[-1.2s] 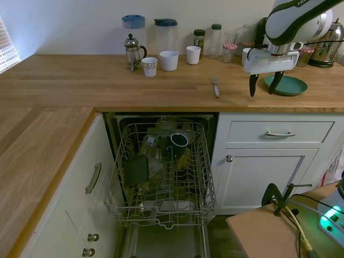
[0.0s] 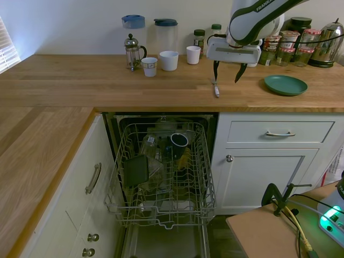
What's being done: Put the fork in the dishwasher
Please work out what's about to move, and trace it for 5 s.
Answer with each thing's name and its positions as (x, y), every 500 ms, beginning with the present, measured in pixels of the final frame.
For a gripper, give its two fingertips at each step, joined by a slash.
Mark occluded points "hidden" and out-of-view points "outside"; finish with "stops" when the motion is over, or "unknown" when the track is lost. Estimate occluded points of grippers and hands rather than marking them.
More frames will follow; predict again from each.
white-handled fork: (216, 88) (216, 88) (216, 88) (216, 88) (216, 88) (216, 88) (216, 87) (214, 85) (205, 91) (200, 101) (194, 125)
robot gripper: (216, 81)/(235, 83) (208, 80)/(226, 82) (206, 84)/(224, 85) (206, 87)/(223, 88) (206, 88)/(223, 89) (211, 88)/(220, 89) (214, 88)/(218, 88) (212, 85)/(216, 86) (203, 91)/(206, 91) (197, 101)/(202, 101) (191, 124)/(196, 124)

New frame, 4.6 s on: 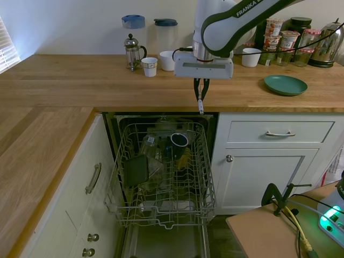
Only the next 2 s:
white-handled fork: (200, 102) (192, 131) (188, 157) (186, 171) (184, 177)
robot gripper: (198, 101)/(202, 101) (190, 129)/(194, 129) (186, 154)/(190, 154) (184, 168)/(188, 168) (182, 174)/(187, 174)

